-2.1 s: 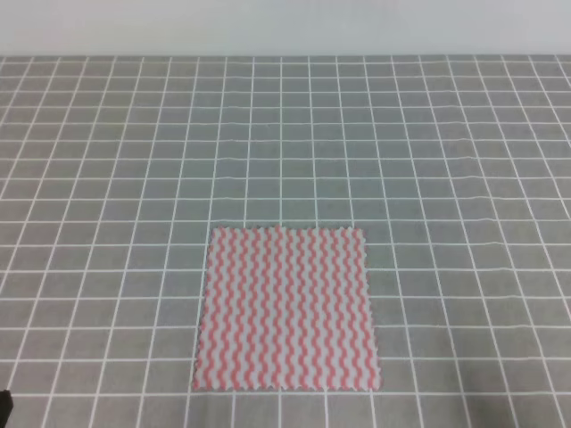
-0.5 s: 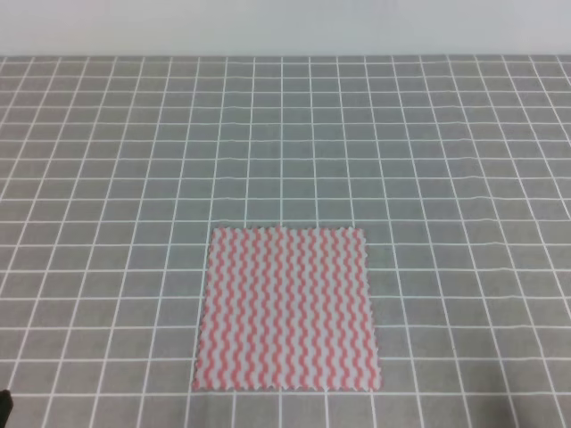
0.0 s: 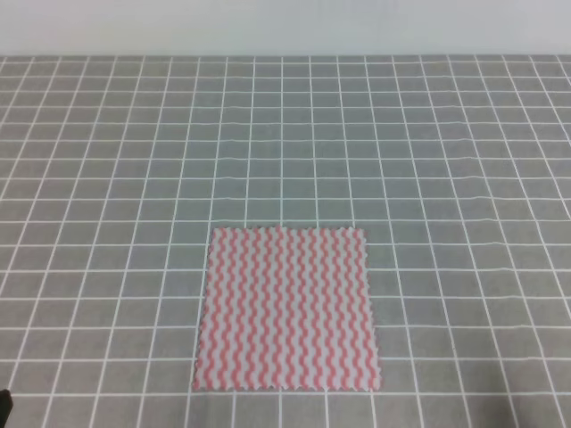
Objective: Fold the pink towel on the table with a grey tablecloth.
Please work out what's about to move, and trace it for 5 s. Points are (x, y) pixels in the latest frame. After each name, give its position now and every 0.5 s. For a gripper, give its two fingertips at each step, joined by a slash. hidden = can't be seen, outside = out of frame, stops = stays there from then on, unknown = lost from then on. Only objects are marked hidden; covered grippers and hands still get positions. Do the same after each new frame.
left gripper: (9, 394)/(0, 426) (3, 383)/(0, 426) outside outside (17, 337)/(17, 416) (69, 310)/(69, 378) (128, 284)/(121, 351) (164, 290)/(152, 361) (174, 295)/(160, 369) stops
right gripper: outside outside outside outside outside outside (473, 342)/(470, 362) (376, 352)/(376, 373) (342, 365)/(344, 390) (358, 350)/(358, 379) (350, 352)/(355, 384)

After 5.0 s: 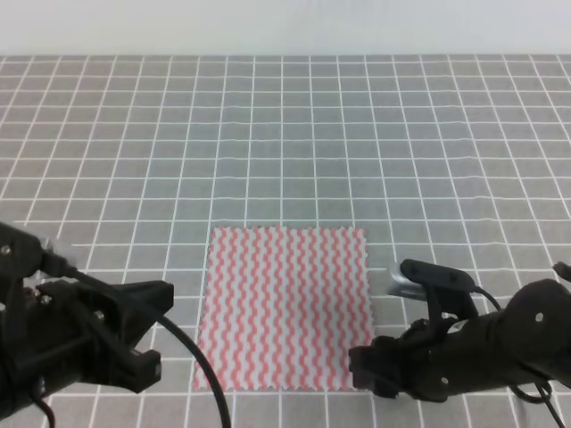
pink zigzag towel: (286, 309) (286, 309) (285, 309) (283, 307) (279, 304) (276, 296) (274, 290) (275, 286) stops
left gripper: (171, 292)/(159, 366) (174, 295)/(160, 370) (175, 297)/(160, 376) (175, 297)/(159, 384) (181, 306)/(173, 381) (196, 330)/(211, 361) (203, 320)/(223, 355) (205, 320)/(220, 358) (207, 329)/(217, 364) (208, 341)/(215, 372) (207, 350)/(211, 369)
right gripper: (350, 352)/(355, 384) (347, 349)/(358, 380) (340, 340)/(353, 369) (329, 328)/(342, 353) (318, 311)/(329, 331) (307, 284)/(312, 299) (305, 269)/(307, 284) stops

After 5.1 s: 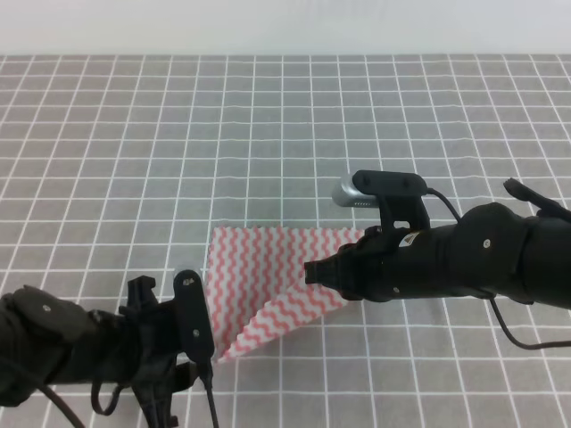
pink zigzag towel: (277, 284) (281, 280) (285, 276) (290, 270) (293, 267) (293, 267) (293, 263) (295, 259) stops
left gripper: (207, 351)/(210, 367) (212, 331)/(214, 343) (217, 310)/(219, 319) (223, 284)/(223, 292) (223, 267)/(222, 276) (219, 270)/(218, 277) (219, 269)/(218, 276) (222, 251)/(221, 259) (222, 248)/(221, 256) stops
right gripper: (305, 266)/(307, 281) (316, 261)/(318, 276) (327, 256)/(328, 270) (342, 238)/(343, 252) (340, 227)/(341, 241) (330, 224)/(333, 238) (339, 218)/(341, 232) (338, 204)/(341, 218) (335, 199)/(338, 213) stops

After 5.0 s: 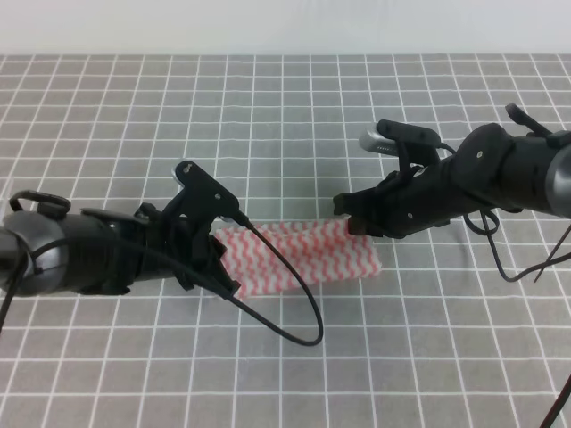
left gripper: (225, 245)/(223, 253) (219, 219)/(230, 252) (267, 236)/(269, 271) (265, 261)/(269, 294) (262, 259)/(267, 293) (256, 255)/(263, 291) (247, 254)/(256, 291) (240, 220)/(251, 262) (264, 225)/(271, 256) (263, 255)/(271, 279) (251, 273)/(260, 294)
right gripper: (335, 199)/(337, 213) (335, 199)/(337, 213) (335, 199)/(337, 213) (335, 197)/(341, 216) (332, 185)/(341, 211) (324, 183)/(337, 211) (327, 199)/(344, 227) (335, 179)/(349, 211) (303, 214)/(319, 248) (297, 231)/(316, 267) (305, 240)/(325, 277)

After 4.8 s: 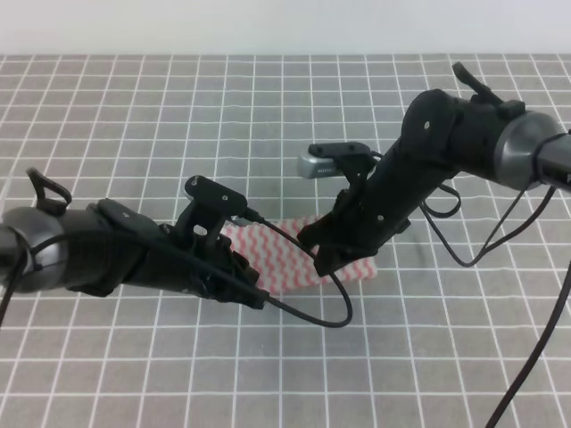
left gripper: (258, 275)/(267, 297) (241, 269)/(250, 290) (226, 268)/(236, 288) (227, 232)/(232, 255) (234, 236)/(238, 255) (242, 240)/(244, 256) (250, 244)/(250, 256) stops
right gripper: (300, 237)/(319, 273) (314, 245)/(334, 284) (329, 238)/(349, 279) (328, 214)/(345, 254) (334, 204)/(349, 245) (340, 195)/(352, 236) (345, 185)/(356, 226) (343, 191)/(351, 234) (341, 196)/(347, 240) stops

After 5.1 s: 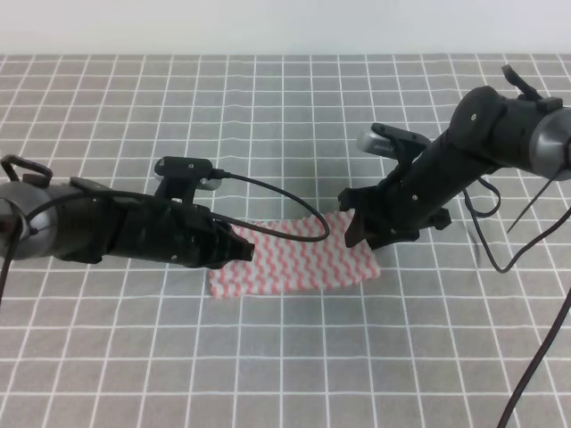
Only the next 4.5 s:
pink zigzag towel: (292, 255) (292, 256) (291, 254) (284, 253) (271, 258) (270, 259) (270, 258) (264, 257) (255, 261) (255, 262)
left gripper: (253, 245)/(252, 257) (253, 245)/(252, 257) (253, 245)/(252, 257) (253, 247)/(252, 259) (253, 253)/(252, 264) (236, 245)/(234, 258) (227, 248)/(226, 262) stops
right gripper: (340, 199)/(348, 244) (341, 202)/(352, 249) (338, 195)/(350, 243) (318, 178)/(325, 227) (289, 185)/(295, 232) (287, 186)/(293, 234) (286, 185)/(291, 234) (274, 180)/(273, 232) (238, 195)/(241, 243) (237, 197)/(240, 245)

